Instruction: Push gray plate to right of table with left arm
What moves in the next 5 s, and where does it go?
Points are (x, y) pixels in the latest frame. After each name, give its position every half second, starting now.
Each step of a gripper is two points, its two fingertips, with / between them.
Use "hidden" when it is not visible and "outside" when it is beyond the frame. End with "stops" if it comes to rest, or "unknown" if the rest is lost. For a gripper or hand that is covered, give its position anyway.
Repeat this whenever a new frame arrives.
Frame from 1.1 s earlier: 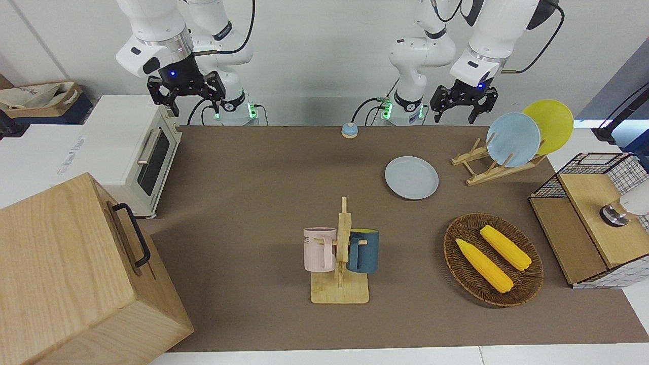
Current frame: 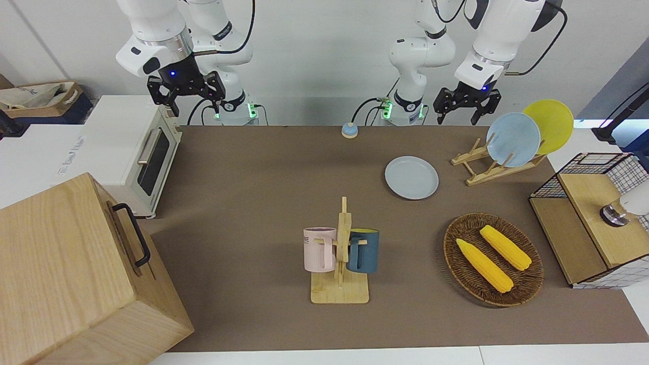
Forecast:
gray plate: (412, 177) (412, 177) (412, 177) (412, 177) (412, 177) (412, 177) (412, 177) (412, 177) (412, 177) (385, 179) (343, 180)
right gripper: (439, 124)/(474, 125) (435, 129)/(468, 130) (427, 137)/(458, 138) (426, 147)/(455, 148) (423, 160)/(450, 161) (424, 169)/(448, 169) (427, 174)/(444, 175) (431, 179)/(440, 180) (433, 179)/(437, 179) (407, 180)/(410, 180) (365, 180)/(368, 180)

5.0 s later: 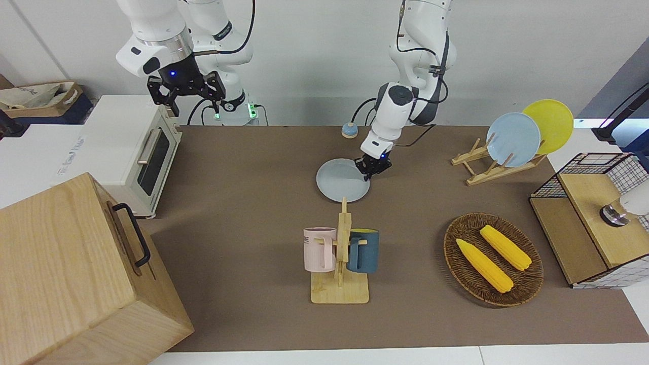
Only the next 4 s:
gray plate: (343, 180) (302, 181) (290, 181) (279, 181) (272, 180) stops
right gripper: (365, 180)/(368, 180) (324, 180)/(327, 180) (310, 178)/(320, 177) (298, 175)/(315, 174) (296, 170)/(321, 168) (341, 152)/(371, 152) (399, 132)/(431, 133) (447, 123)/(481, 125) (471, 118)/(505, 119)

